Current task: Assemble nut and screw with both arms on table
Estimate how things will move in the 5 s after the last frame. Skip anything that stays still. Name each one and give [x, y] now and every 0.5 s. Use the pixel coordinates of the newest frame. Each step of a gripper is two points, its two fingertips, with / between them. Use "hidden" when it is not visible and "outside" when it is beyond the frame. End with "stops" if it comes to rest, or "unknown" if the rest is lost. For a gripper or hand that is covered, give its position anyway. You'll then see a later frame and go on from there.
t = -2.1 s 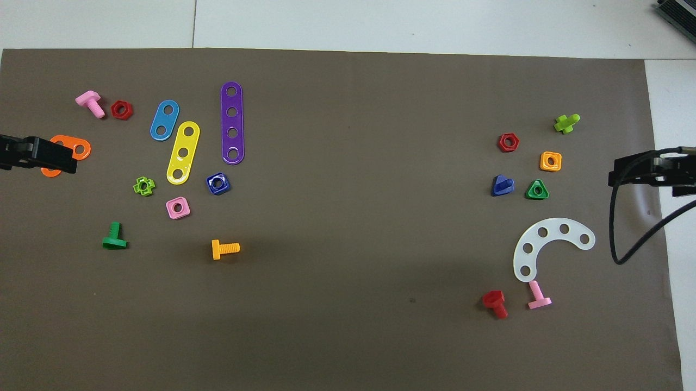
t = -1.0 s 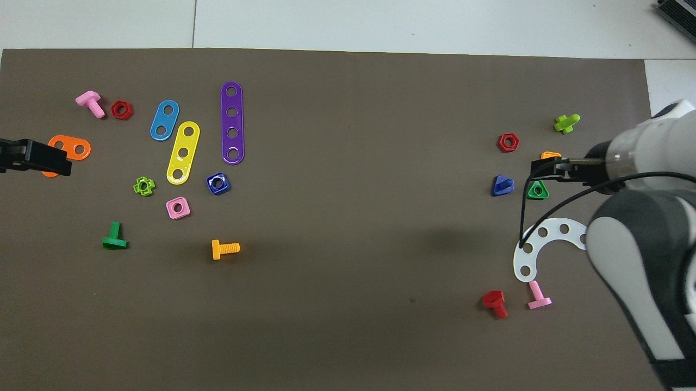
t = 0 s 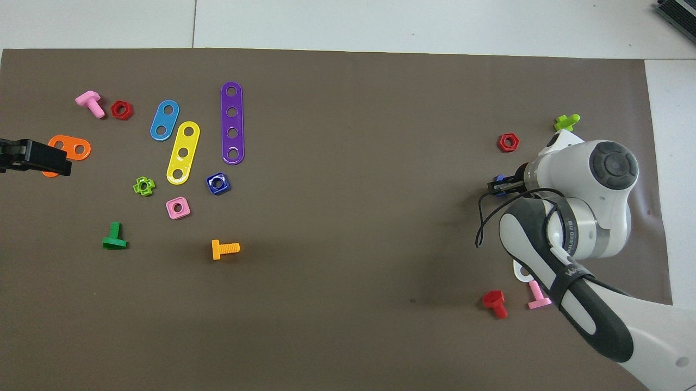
blue triangular-head screw: [502, 186] [502, 186] [502, 186] [496, 179] [456, 162] [371, 175] hidden hidden hidden hidden [347, 168]
robot's left gripper: [62, 167]/[0, 165] [62, 167]/[0, 165] [62, 167]/[0, 165] [62, 167]/[0, 165] [66, 168]/[4, 165] [69, 174]/[9, 171] [87, 184]/[31, 182] [164, 167]/[118, 173] [192, 159]/[154, 170] [221, 163]/[190, 176] [226, 173]/[200, 184]
robot's right gripper: [517, 182]/[492, 187] [512, 181]/[494, 184] [508, 181]/[496, 183] [505, 178]/[498, 179] [463, 148]/[454, 148] [371, 173]/[363, 172] [352, 163]/[344, 162] [351, 164]/[343, 163] [365, 158]/[332, 152] [466, 127]/[419, 111] [621, 146]/[565, 130]

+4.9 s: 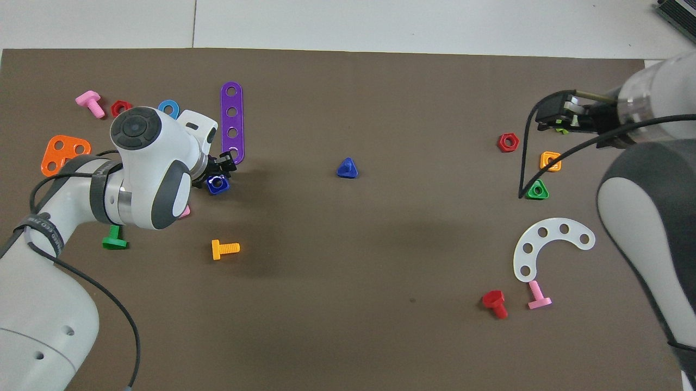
blue square nut: [217, 184] [217, 184] [217, 184] [217, 184] [216, 182] [235, 166] [289, 152] [327, 153] [349, 162] [350, 167] hidden
robot's left gripper: [226, 171]/[199, 182] [228, 178]/[204, 187] [227, 182]/[204, 190] [226, 182]/[206, 189] [224, 181]/[205, 187] [235, 155]/[216, 160] [301, 152]/[281, 155] [336, 148]/[316, 150] [356, 163]/[337, 163] stops
robot's right gripper: [597, 140]/[543, 124] outside/[638, 162] [687, 195]/[625, 183] [678, 195]/[616, 184] stops

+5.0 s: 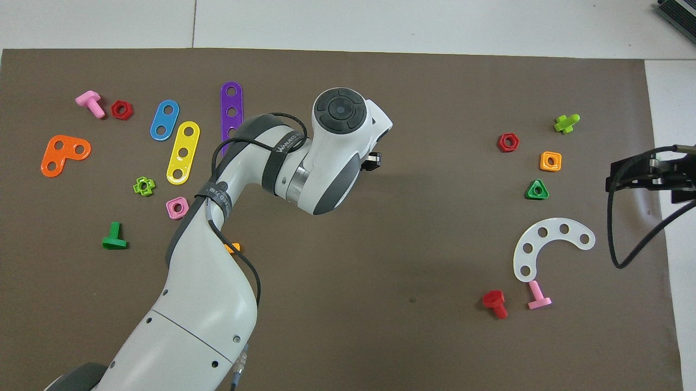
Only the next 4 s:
robot's left gripper: [356, 167]/[337, 166] [356, 167]/[336, 166] [364, 164]/[327, 162] [299, 125]/[259, 129] [152, 112]/[106, 116] [103, 146]/[54, 148] [84, 170]/[27, 173] [91, 173]/[32, 173] [79, 175]/[19, 170]

